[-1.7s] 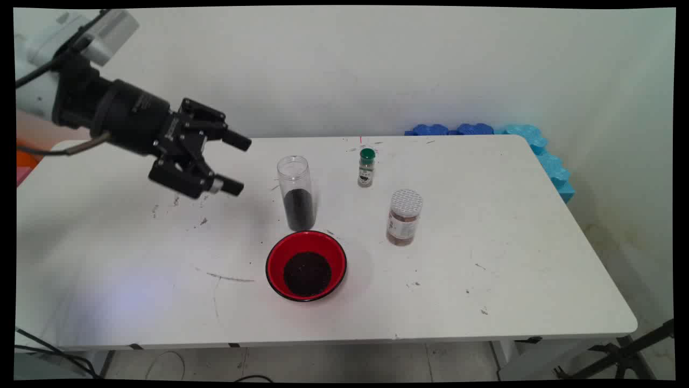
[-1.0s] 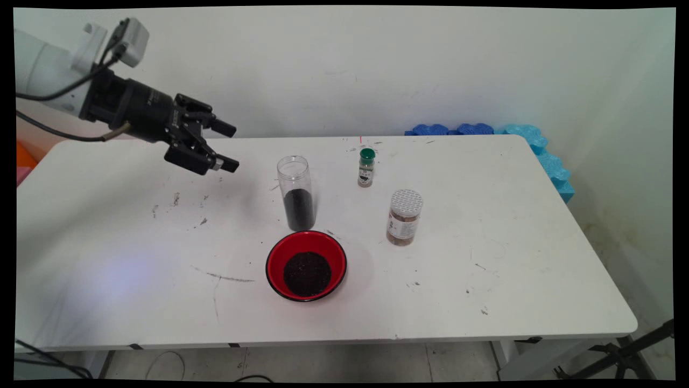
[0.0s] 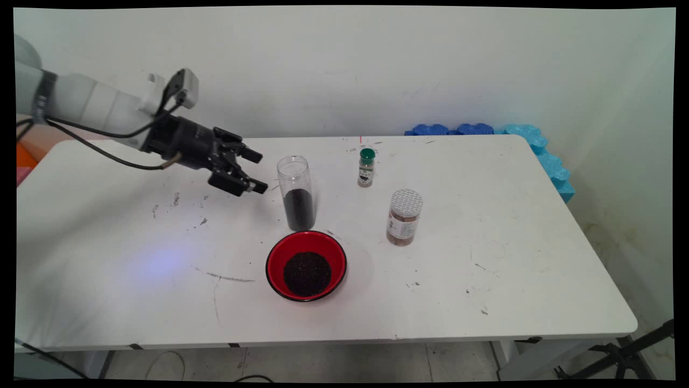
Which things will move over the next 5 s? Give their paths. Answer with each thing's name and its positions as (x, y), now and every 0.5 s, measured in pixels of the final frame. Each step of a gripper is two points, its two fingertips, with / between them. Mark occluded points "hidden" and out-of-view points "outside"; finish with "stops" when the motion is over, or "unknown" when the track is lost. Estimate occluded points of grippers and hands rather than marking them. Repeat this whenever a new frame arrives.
clear plastic jar with black grains: (297, 194) (297, 194) (298, 193) (295, 190) (283, 185) (248, 194) (213, 204) (198, 223) (213, 249) (243, 266) (263, 277)
black two-finger gripper: (266, 189)/(261, 158) (284, 193)/(277, 165) (297, 195)/(291, 169) (300, 192)/(296, 168) (287, 186)/(284, 161) (248, 195)/(249, 167) (210, 204)/(214, 172) (192, 222)/(200, 186) (208, 245)/(219, 211) (241, 258)/(252, 235) (267, 259)/(271, 245)

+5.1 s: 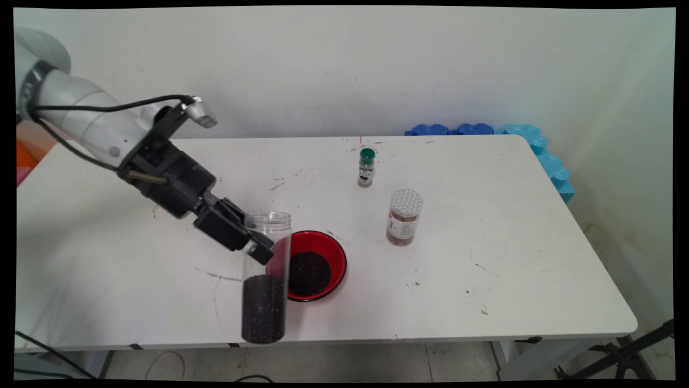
clear plastic jar with black grains: (266, 278) (275, 279) (284, 279) (289, 282) (297, 281) (305, 280) (310, 277) (315, 274) (319, 271) (326, 266) (328, 263)
black two-finger gripper: (270, 260)/(273, 247) (282, 253)/(275, 249) (292, 248)/(275, 251) (298, 246)/(274, 260) (304, 242)/(276, 263) (310, 237)/(279, 266) (313, 235)/(282, 266) (316, 233)/(285, 265) (319, 230)/(288, 265) (323, 227)/(294, 263) (325, 226)/(296, 263)

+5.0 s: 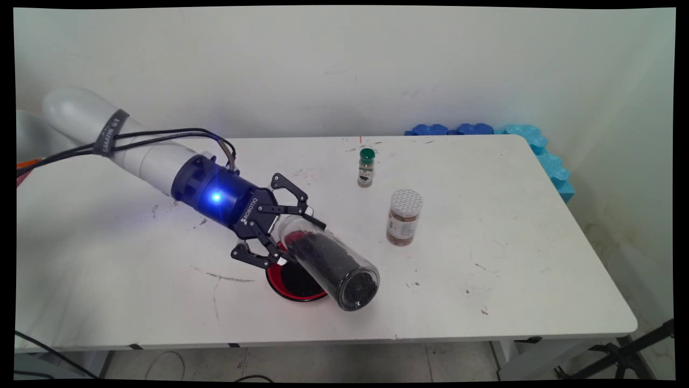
clear plastic jar with black grains: (328, 263) (326, 260) (325, 259) (323, 259) (321, 266) (319, 258) (318, 234) (318, 208) (319, 181) (316, 150) (315, 133)
black two-finger gripper: (325, 226)/(296, 263) (322, 224)/(295, 262) (321, 223)/(294, 261) (320, 222)/(293, 261) (320, 226)/(287, 260) (321, 218)/(290, 245) (321, 198)/(297, 217) (321, 177)/(301, 187) (320, 157)/(304, 154) (318, 136)/(309, 123) (318, 126)/(312, 111)

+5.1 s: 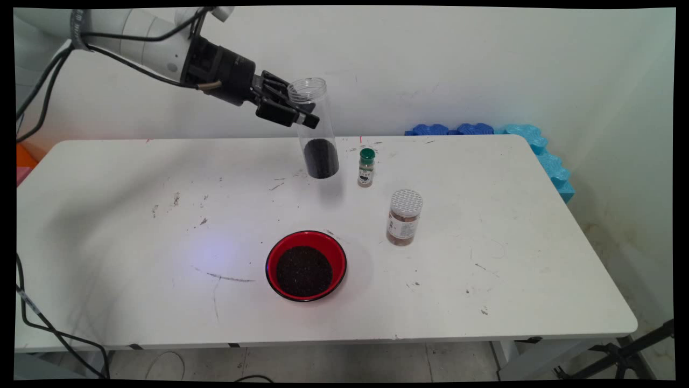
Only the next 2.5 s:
clear plastic jar with black grains: (314, 129) (314, 132) (311, 150) (309, 170) (309, 185) (308, 193)
black two-finger gripper: (318, 123)/(313, 108) (316, 128)/(312, 111) (313, 147)/(309, 127) (312, 167)/(308, 146) (311, 184)/(309, 162) (310, 193)/(309, 169)

